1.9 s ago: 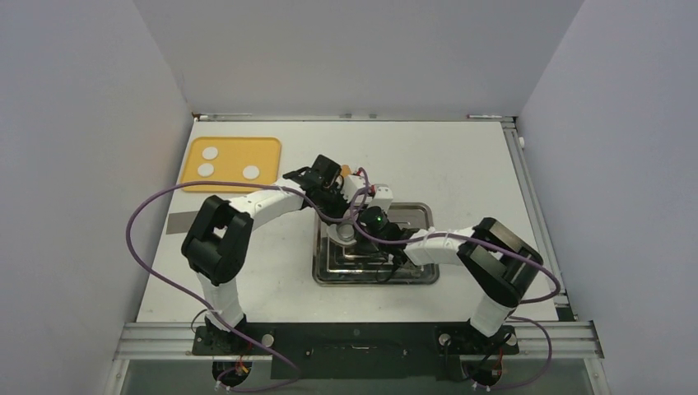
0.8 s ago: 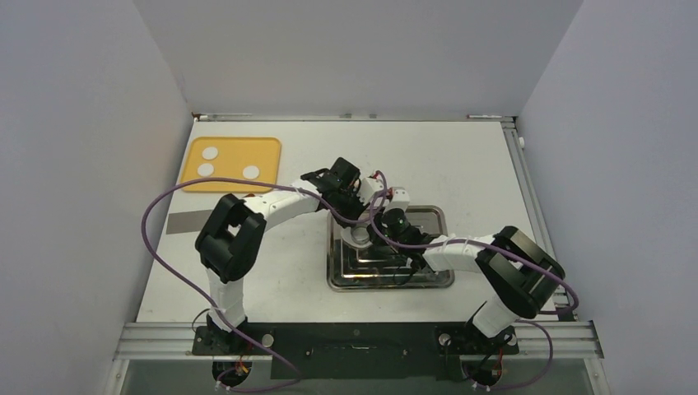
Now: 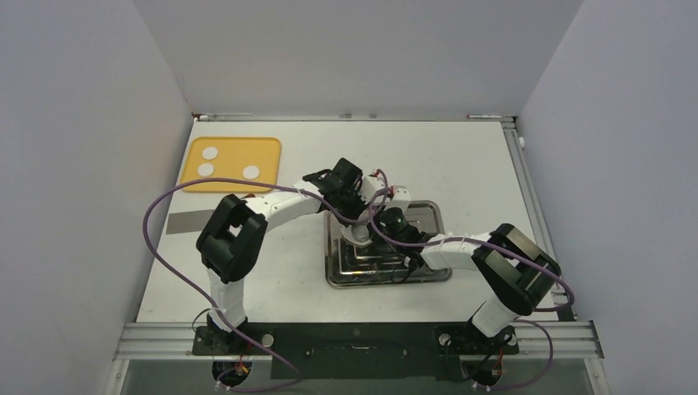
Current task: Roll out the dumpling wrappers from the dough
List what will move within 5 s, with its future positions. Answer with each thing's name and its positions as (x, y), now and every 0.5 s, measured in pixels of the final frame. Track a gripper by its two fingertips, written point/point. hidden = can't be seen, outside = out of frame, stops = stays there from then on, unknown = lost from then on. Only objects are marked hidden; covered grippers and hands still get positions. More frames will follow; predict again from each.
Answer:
metal spatula with red-brown handle: (207, 215) (207, 215) (207, 215) (207, 215) (207, 215) (207, 215) (207, 215) (207, 215) (208, 214) (209, 214) (258, 221)
robot's left gripper: (356, 226)/(356, 226) (341, 221)/(341, 221) (345, 220)/(345, 220) (351, 233)/(351, 233) (342, 235)/(342, 235) (341, 238)/(341, 238) (328, 223)/(329, 228) (231, 192)/(241, 212) (239, 200)/(244, 220) (236, 207)/(236, 210) (291, 211)/(292, 215)
robot's right gripper: (370, 227)/(371, 227) (356, 222)/(357, 222) (358, 216)/(358, 216) (377, 232)/(378, 232) (379, 229)/(380, 229) (376, 224)/(377, 224) (362, 213)/(363, 212) (342, 217)/(364, 204) (340, 224)/(362, 208) (334, 230)/(354, 215) (305, 196)/(325, 190)

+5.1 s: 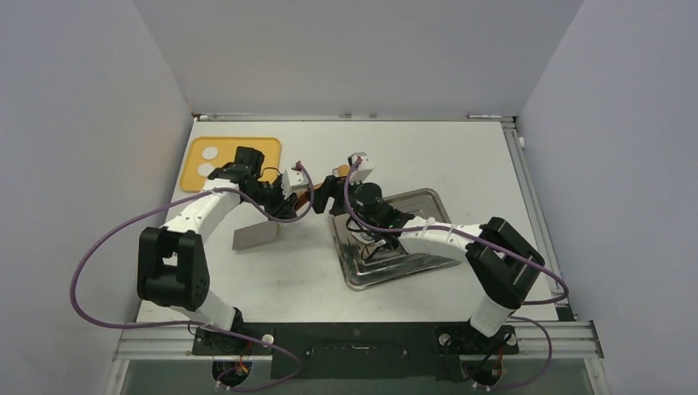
metal spatula with red-brown handle: (272, 223) (282, 224) (294, 232) (310, 200) (370, 175) (424, 185) (410, 211) (392, 217) (401, 197) stops
metal ring cutter: (370, 230) (370, 230) (370, 230) (370, 230) (370, 230) (370, 230) (368, 229) (360, 219) stops
robot's left gripper: (296, 212)/(297, 216) (306, 208)/(308, 212) (305, 206)/(310, 218) (280, 180)/(288, 195) (313, 197)/(320, 214) (335, 202)/(340, 216) (334, 202)/(337, 211) (332, 188)/(335, 201) (344, 190)/(346, 201) (360, 202)/(362, 208) (361, 207)/(362, 209)
robot's right gripper: (306, 195)/(324, 192) (302, 194)/(307, 194) (305, 190)/(306, 190) (318, 160)/(320, 159) (376, 136)/(379, 135) (430, 150)/(433, 149) (397, 177)/(399, 175) (383, 177)/(386, 176) (404, 159)/(406, 159) (406, 161)/(409, 161) (409, 165)/(412, 165)

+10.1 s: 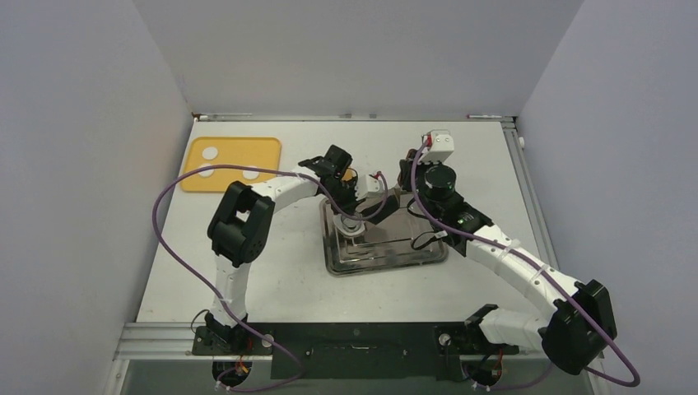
steel tray: (383, 232) (383, 233) (383, 235) (383, 235) (386, 236) (386, 236) (386, 236) (386, 236) (386, 236) (389, 236) (396, 241)
metal spatula with red-brown handle: (390, 196) (385, 196) (379, 196) (382, 197) (411, 200) (400, 194) (388, 201) (377, 203) (377, 208) (382, 212) (394, 216)
robot's right gripper: (401, 161)/(403, 161) (389, 164)/(392, 163) (385, 154)/(388, 154) (397, 151)/(399, 151) (408, 155)/(411, 154) (403, 159)/(406, 158) (391, 166)/(394, 165) (378, 162)/(381, 162) (389, 166)/(392, 165) (400, 169)/(404, 169) (417, 174)/(421, 174)

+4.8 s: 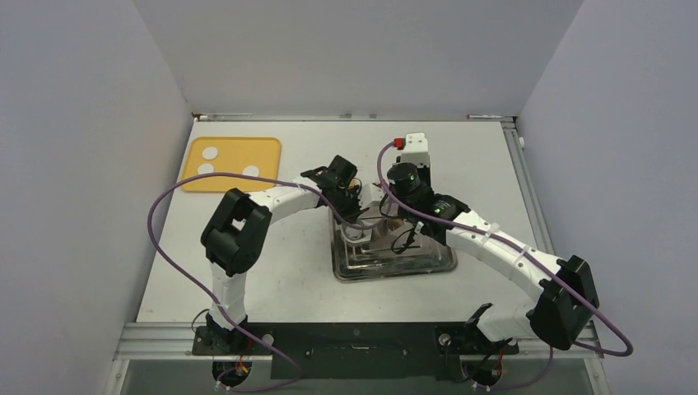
metal spatula with red-brown handle: (390, 214) (401, 220) (427, 224) (403, 231) (383, 237) (374, 237) (372, 231) (375, 228) (383, 229) (394, 224) (387, 220)
robot's left gripper: (354, 221)/(354, 221) (356, 222)/(356, 222) (354, 222)/(354, 222) (354, 222)/(354, 222) (353, 224)/(353, 224) (353, 223)/(353, 223) (353, 224)/(353, 224) (353, 224)/(353, 224) (354, 224)/(354, 224) (353, 222)/(355, 229) (361, 204)/(364, 216)
robot's right gripper: (413, 173)/(417, 173) (426, 177)/(430, 177) (451, 187)/(454, 187) (413, 182)/(416, 181) (366, 205)/(368, 204) (370, 191)/(372, 190) (367, 183)/(369, 182) (370, 179)/(373, 179) (376, 187)/(378, 186) (407, 173)/(410, 173) (423, 175)/(425, 175)

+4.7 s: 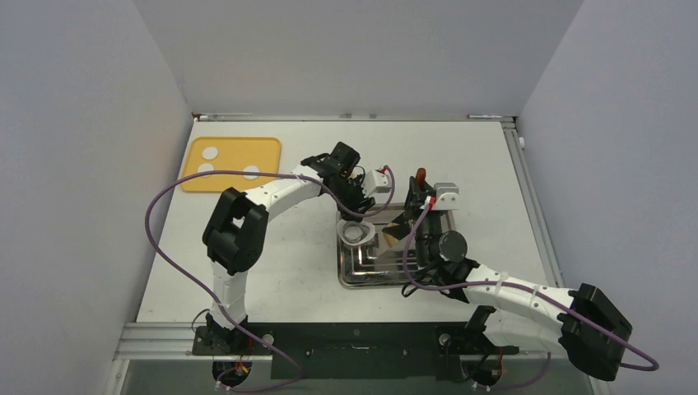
metal spatula with red-brown handle: (399, 222) (376, 218) (353, 214) (346, 211) (342, 209) (334, 211) (331, 216) (332, 216) (334, 214) (340, 214) (346, 214)
robot's left gripper: (359, 210)/(361, 220) (365, 185)/(368, 202) (381, 176)/(382, 200) (378, 190)/(378, 196) (365, 203)/(365, 208) (354, 215)/(353, 219) (354, 221)/(353, 225) (357, 222)/(355, 226) (359, 220)/(357, 225) (364, 217)/(363, 221) (367, 209)/(367, 213)
robot's right gripper: (413, 176)/(415, 176) (426, 172)/(428, 173) (387, 170)/(389, 170) (382, 168)/(383, 168) (366, 180)/(377, 181) (367, 199)/(376, 186) (357, 225)/(362, 200) (356, 219)/(360, 204) (359, 214)/(361, 208) (366, 194)/(375, 181) (377, 187)/(391, 189)

